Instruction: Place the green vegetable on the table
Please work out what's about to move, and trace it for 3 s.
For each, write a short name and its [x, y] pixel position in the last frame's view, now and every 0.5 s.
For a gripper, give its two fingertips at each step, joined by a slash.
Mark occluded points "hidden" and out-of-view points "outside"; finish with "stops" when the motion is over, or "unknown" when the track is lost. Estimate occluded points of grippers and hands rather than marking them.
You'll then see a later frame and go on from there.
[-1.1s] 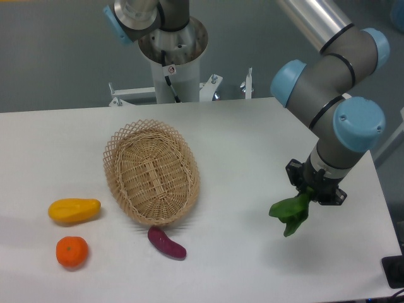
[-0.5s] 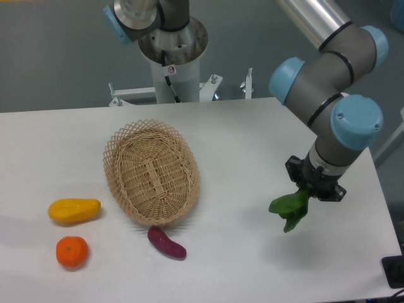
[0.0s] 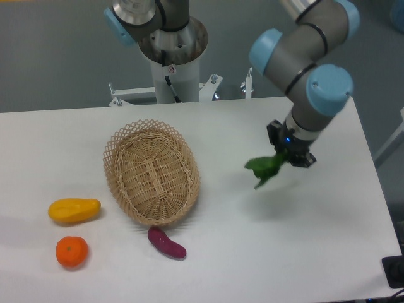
green leafy bok choy: [273, 164] [254, 142] [238, 129] [235, 134] [232, 138] stops
gripper: [283, 168]/[279, 164] [256, 136]/[253, 132] [246, 133]/[240, 122] [250, 138]/[235, 112] [280, 147]/[262, 121] [314, 174]/[289, 148] [321, 192]/[294, 165]

